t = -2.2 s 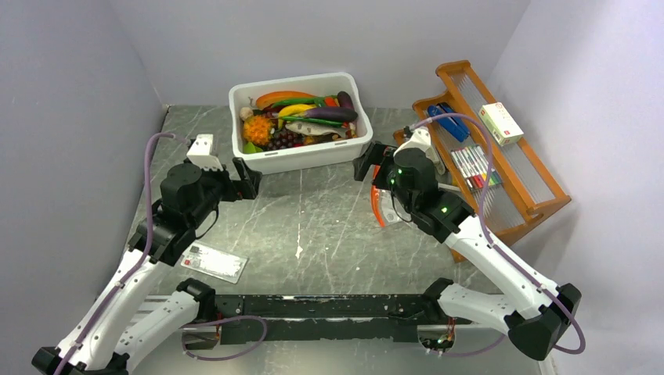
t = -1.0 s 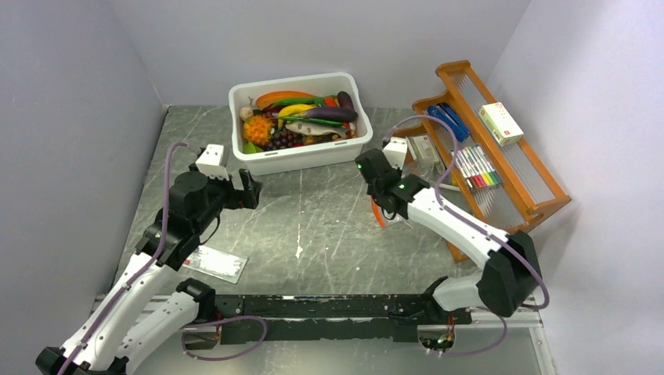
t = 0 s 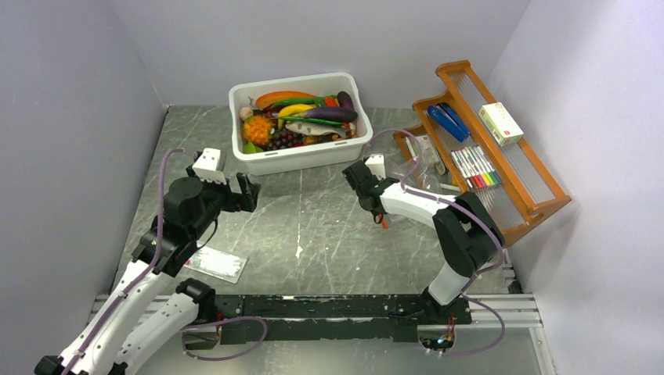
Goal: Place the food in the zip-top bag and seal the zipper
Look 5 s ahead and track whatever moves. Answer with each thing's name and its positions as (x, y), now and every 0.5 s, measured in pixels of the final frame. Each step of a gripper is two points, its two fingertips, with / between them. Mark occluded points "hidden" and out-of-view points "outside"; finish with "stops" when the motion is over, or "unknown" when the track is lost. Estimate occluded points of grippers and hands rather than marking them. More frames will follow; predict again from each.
clear zip-top bag with orange zipper: (406, 193) (365, 198) (325, 205) (323, 208) (321, 210) (319, 212) (317, 214) (319, 219) (322, 226) stops
robot's left gripper: (226, 178)/(258, 184) (228, 180)/(260, 185) (257, 193)/(282, 189) (267, 209)/(290, 199) (264, 209)/(287, 198) (274, 204)/(283, 200) (280, 203)/(282, 203) (284, 201)/(286, 201) (284, 203)/(286, 203) (278, 204)/(280, 204) (276, 206)/(278, 205)
robot's right gripper: (377, 202)/(381, 201) (360, 201)/(361, 201) (321, 224)/(322, 224) (312, 231)/(313, 230) (317, 230)/(318, 229) (314, 236)/(315, 235) (312, 223)/(330, 213) (353, 203)/(367, 201) (351, 218)/(365, 216) (349, 227)/(363, 226) (350, 230)/(361, 229)

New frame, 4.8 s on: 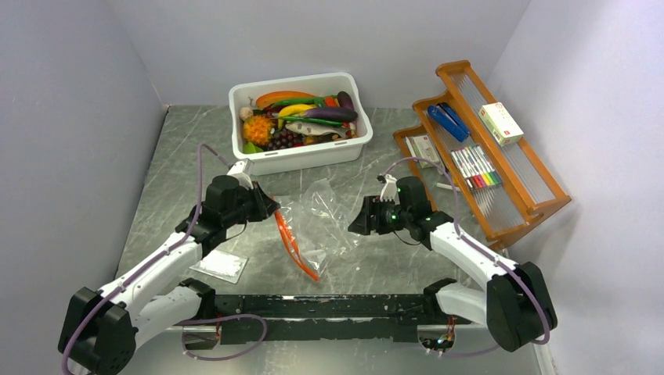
clear zip-top bag with orange zipper: (317, 227) (318, 222) (319, 216) (322, 214) (324, 212) (324, 212) (322, 211) (313, 200) (307, 194) (299, 199) (301, 200)
robot's left gripper: (276, 205)/(278, 205) (267, 206)/(270, 206) (275, 206)/(277, 205) (278, 202)/(280, 202) (280, 204)/(282, 203) (281, 204)/(283, 203) (274, 196)/(288, 191) (274, 189)/(289, 192) (280, 192)/(294, 192) (279, 196)/(290, 194) (277, 192)/(292, 189)
robot's right gripper: (349, 228)/(363, 227) (372, 222)/(373, 222) (352, 219)/(370, 217) (312, 233)/(327, 225) (297, 236)/(315, 225) (314, 229)/(322, 225) (317, 218)/(318, 218) (312, 200)/(313, 200) (304, 195)/(305, 194) (296, 202)/(298, 201) (297, 201)/(299, 201)

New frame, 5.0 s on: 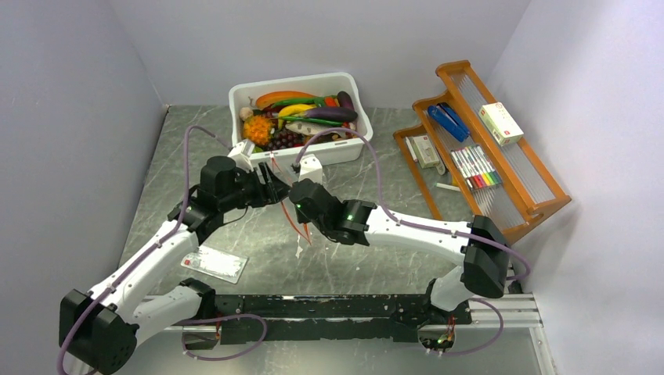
clear zip-top bag with orange zipper: (301, 200) (300, 197) (297, 188) (315, 190) (331, 193) (336, 196) (340, 200) stops
robot's left gripper: (277, 192)/(292, 189) (276, 197)/(278, 197) (267, 192)/(269, 192) (270, 194)/(286, 192) (252, 164)/(281, 167) (237, 123)/(256, 122) (248, 106)/(269, 110) (247, 118)/(271, 123) (250, 120)/(276, 127) stops
robot's right gripper: (297, 201)/(299, 201) (302, 193)/(303, 193) (324, 183)/(325, 183) (322, 198)/(324, 198) (342, 194)/(343, 193) (348, 201)/(349, 200) (352, 202)/(353, 202) stops

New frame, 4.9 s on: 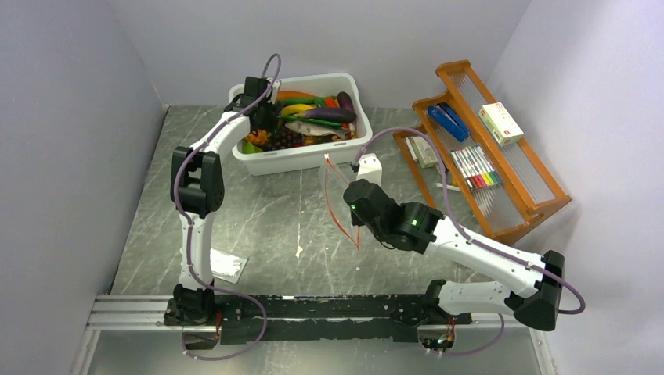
clear zip-top bag with orange zipper: (342, 201) (342, 201) (344, 199) (342, 199) (338, 199) (339, 197) (335, 197) (335, 197) (332, 195) (326, 193) (322, 191)
toy pineapple: (259, 131) (259, 129) (258, 131) (258, 131) (258, 131) (258, 129) (259, 123) (264, 117) (271, 120) (281, 126) (288, 138)
robot's left gripper: (253, 120)/(273, 127) (252, 102)/(273, 110) (257, 111)/(272, 132) (255, 116)/(264, 141) (255, 119)/(262, 142) (255, 118)/(263, 137) (257, 111)/(268, 129) (254, 105)/(267, 122) (248, 116)/(266, 128) (250, 122)/(269, 129) (267, 143)/(274, 149)
robot's right gripper: (354, 202)/(355, 202) (354, 202)/(355, 202) (356, 200)/(357, 199) (354, 199)/(355, 199) (349, 200)/(350, 200) (348, 199)/(349, 198) (344, 199)/(345, 199) (346, 200)/(347, 199) (344, 198)/(345, 198) (335, 195)/(337, 194) (328, 188)/(329, 189)

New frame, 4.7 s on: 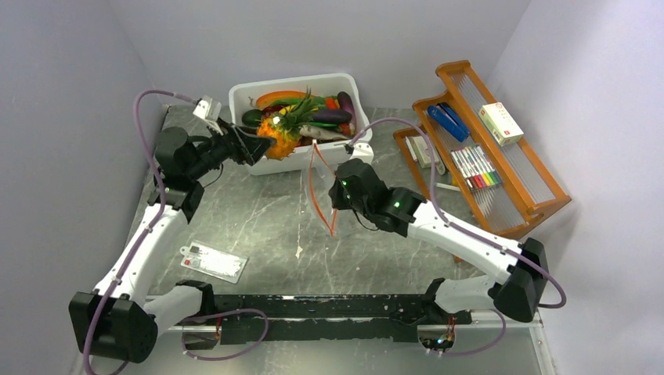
clear zip-top bag with orange zipper: (323, 192) (321, 191) (321, 191) (320, 191) (315, 190) (321, 186) (326, 186) (320, 187) (317, 181) (324, 176) (331, 177)
toy pineapple: (285, 129) (291, 146) (298, 160) (308, 166) (312, 174) (281, 237) (264, 258) (267, 260) stops
robot's left gripper: (259, 132)/(273, 139) (271, 153)/(272, 158) (282, 165)/(281, 169) (294, 175)/(294, 175) (287, 160)/(287, 163) (289, 165)/(292, 168) (275, 163)/(293, 167) (301, 180)/(317, 185) (293, 184)/(295, 185) (295, 182)/(301, 184) (299, 185)/(316, 194)
robot's right gripper: (331, 191)/(332, 191) (325, 186)/(326, 186) (318, 185)/(319, 185) (318, 185)/(319, 185) (315, 184)/(316, 184) (324, 184)/(325, 185) (335, 185)/(336, 186) (321, 191)/(322, 191) (339, 176)/(340, 175) (351, 173)/(353, 172) (348, 177)/(349, 177)

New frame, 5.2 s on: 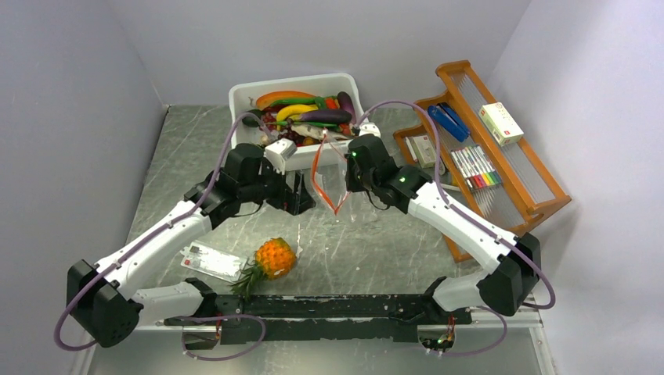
clear zip-top bag with orange zipper: (333, 177) (336, 180) (339, 181) (342, 182) (345, 182) (358, 179) (365, 176) (364, 177) (361, 185) (349, 192) (341, 194)
toy pineapple: (269, 263) (269, 264) (271, 265) (273, 268) (272, 278) (272, 277) (270, 279) (272, 277) (289, 249) (308, 203) (320, 184)
robot's left gripper: (292, 192)/(315, 203) (273, 236)/(299, 246) (265, 247)/(294, 255) (273, 248)/(301, 260) (286, 228)/(308, 245) (287, 244)/(291, 275) (289, 257)/(287, 289) (288, 262)/(285, 289) (299, 231)/(301, 262) (294, 175)/(312, 207) (303, 155)/(324, 187)
robot's right gripper: (347, 178)/(348, 177) (347, 179)/(348, 178) (348, 178)/(349, 178) (350, 185)/(351, 185) (354, 184)/(355, 184) (365, 186)/(366, 185) (375, 182)/(376, 182) (373, 182)/(375, 182) (368, 191)/(369, 191) (353, 195)/(354, 195) (340, 196)/(341, 196)

